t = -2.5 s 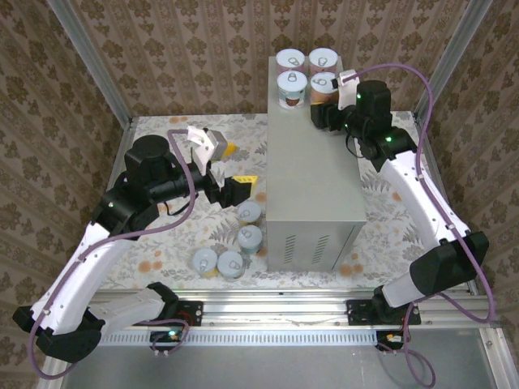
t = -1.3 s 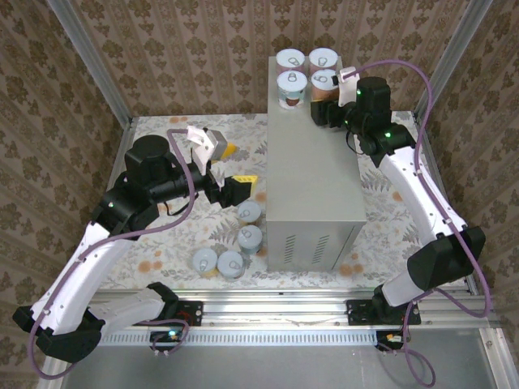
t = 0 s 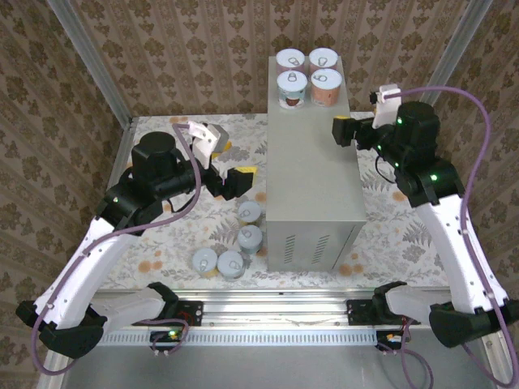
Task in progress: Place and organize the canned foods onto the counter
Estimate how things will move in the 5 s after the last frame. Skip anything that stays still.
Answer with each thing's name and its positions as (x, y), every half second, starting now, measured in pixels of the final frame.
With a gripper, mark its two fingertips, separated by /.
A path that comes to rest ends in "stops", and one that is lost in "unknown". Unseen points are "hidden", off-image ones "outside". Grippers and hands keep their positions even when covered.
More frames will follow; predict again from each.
yellow can: (249, 214) (249, 214) (249, 214) (249, 214) (249, 214) (248, 213) (245, 211) (242, 208) (238, 206) (232, 196) (222, 173)
robot's left gripper: (231, 145)/(255, 169) (217, 169)/(245, 185) (212, 214)/(239, 223) (224, 220)/(251, 228) (232, 210)/(258, 219) (233, 210)/(258, 218) (227, 205)/(249, 211) (226, 205)/(250, 211) (228, 206)/(249, 212) (219, 198)/(239, 203) (208, 169)/(229, 176)
robot's right gripper: (339, 118)/(374, 111) (345, 155)/(379, 143) (303, 196)/(327, 164) (284, 210)/(305, 175) (285, 207)/(308, 171) (283, 204)/(306, 168) stops

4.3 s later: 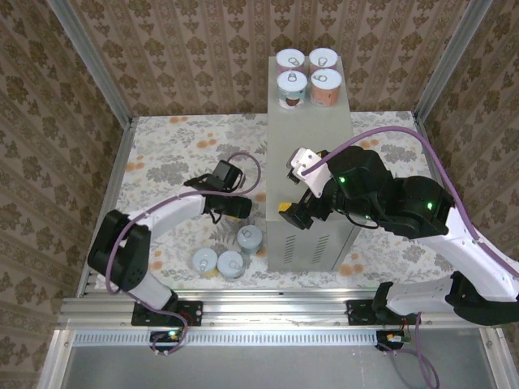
yellow can: (235, 205) (226, 182) (230, 173) (245, 183) (248, 187) (252, 188) (256, 186) (262, 182) (268, 177) (279, 165) (292, 150)
robot's left gripper: (225, 203)/(244, 208) (210, 179)/(230, 184) (219, 167)/(236, 178) (236, 179)/(242, 194) (241, 182)/(246, 199) (241, 182)/(245, 200) (247, 182)/(251, 199) (261, 170)/(267, 190) (265, 160)/(272, 180) (273, 142)/(285, 162) (291, 130)/(307, 152)
robot's right gripper: (282, 203)/(305, 167) (281, 205)/(304, 169) (284, 217)/(302, 179) (271, 216)/(287, 176) (254, 216)/(268, 176) (245, 211)/(257, 176) (250, 209)/(261, 181) (256, 201)/(271, 178) (258, 196)/(275, 175) (282, 192)/(312, 166) (336, 179)/(374, 160)

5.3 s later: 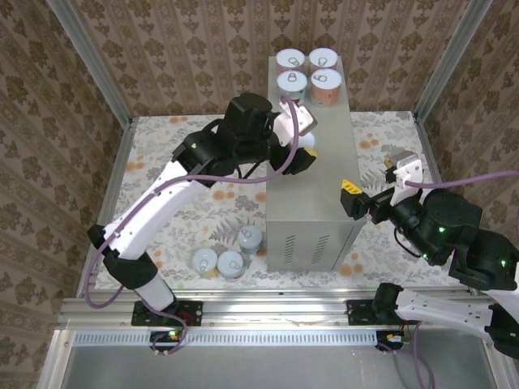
yellow can: (298, 148) (297, 148) (297, 148) (296, 135) (295, 120) (295, 114) stops
robot's left gripper: (296, 130)/(312, 153) (290, 125)/(312, 157) (284, 131)/(307, 161) (282, 129)/(301, 149) (287, 111)/(304, 128) (287, 105)/(305, 122) (277, 114)/(301, 136) (254, 113)/(280, 134) (249, 109)/(276, 127) (247, 105)/(274, 122) (247, 102)/(274, 118)
robot's right gripper: (344, 180)/(383, 162) (340, 181)/(379, 163) (333, 181)/(371, 163) (332, 181)/(371, 163) (332, 179)/(371, 162) (331, 177)/(370, 160) (330, 160)/(371, 147) (320, 142)/(357, 134) (314, 136)/(350, 129) (313, 133)/(348, 126) (312, 130)/(347, 124)

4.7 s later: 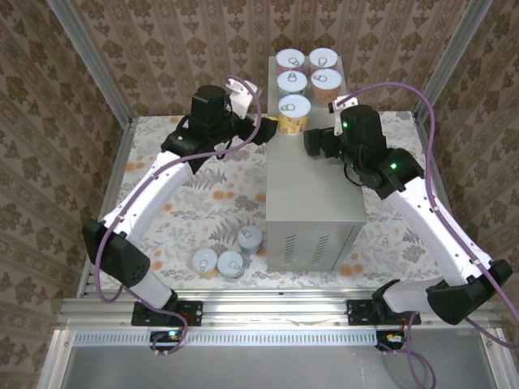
robot's left gripper: (247, 104)/(274, 120) (247, 102)/(275, 118) (248, 101)/(276, 117) (248, 101)/(276, 116) (247, 100)/(274, 116) (247, 100)/(274, 116) (248, 100)/(275, 116) (239, 104)/(267, 118) (205, 142)/(235, 157) (213, 200)/(240, 213) (224, 227)/(249, 241)
robot's right gripper: (312, 132)/(348, 125) (311, 129)/(346, 123) (310, 128)/(345, 122) (310, 127)/(345, 121) (308, 125)/(342, 119) (308, 125)/(342, 119) (308, 125)/(342, 119) (309, 126)/(343, 120) (324, 143)/(359, 134) (322, 183)/(356, 161) (316, 190)/(348, 166)

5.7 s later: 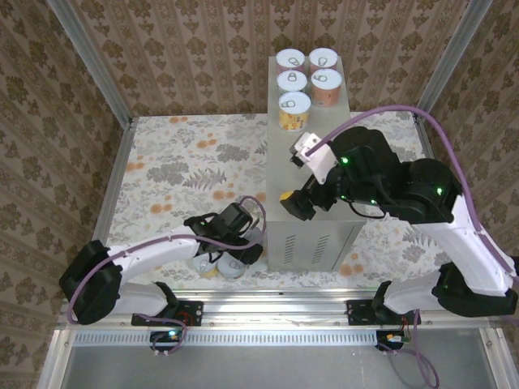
light teal can: (250, 239) (251, 238) (240, 227) (226, 204) (212, 177) (241, 179) (270, 182) (287, 182) (298, 179) (303, 178) (305, 178)
robot's left gripper: (232, 235)/(255, 251) (233, 232)/(254, 246) (227, 226)/(244, 236) (203, 201)/(222, 207) (198, 175)/(216, 189) (217, 169)/(230, 187) (256, 172)/(265, 193) (278, 177)/(285, 199) (289, 173)/(296, 194) (294, 169)/(302, 193) (300, 152)/(311, 184)
robot's right gripper: (285, 194)/(310, 161) (269, 214)/(288, 176) (267, 218)/(285, 179) (270, 215)/(289, 177) (293, 213)/(316, 175) (321, 219)/(345, 183) (314, 223)/(338, 188) (293, 215)/(318, 180) (292, 208)/(319, 175) (293, 201)/(322, 172) (299, 200)/(329, 171)

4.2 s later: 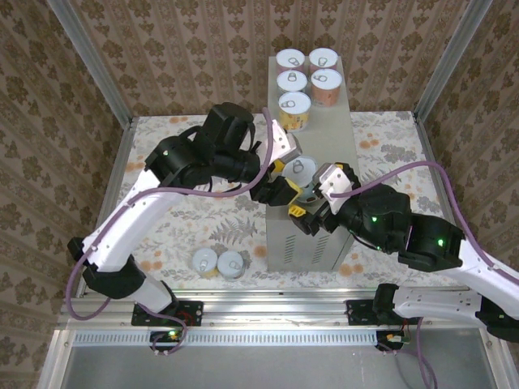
light teal can: (302, 178) (304, 178) (306, 178) (312, 172) (331, 145) (333, 118) (330, 114) (332, 113) (329, 109) stops
robot's left gripper: (292, 171)/(299, 192) (298, 162)/(307, 189) (285, 139)/(300, 173) (241, 137)/(261, 169) (237, 152)/(257, 181) (236, 152)/(257, 179) (243, 152)/(263, 177) (243, 151)/(264, 176) (243, 152)/(264, 176) (243, 152)/(264, 176) (238, 153)/(261, 176)
robot's right gripper: (292, 203)/(320, 172) (295, 201)/(324, 172) (301, 199)/(331, 170) (296, 182)/(322, 164) (320, 149)/(346, 140) (320, 120)/(344, 114) (320, 128)/(348, 120) (324, 130)/(347, 123) (322, 127)/(344, 121) (322, 126)/(344, 119) (321, 132)/(354, 121)

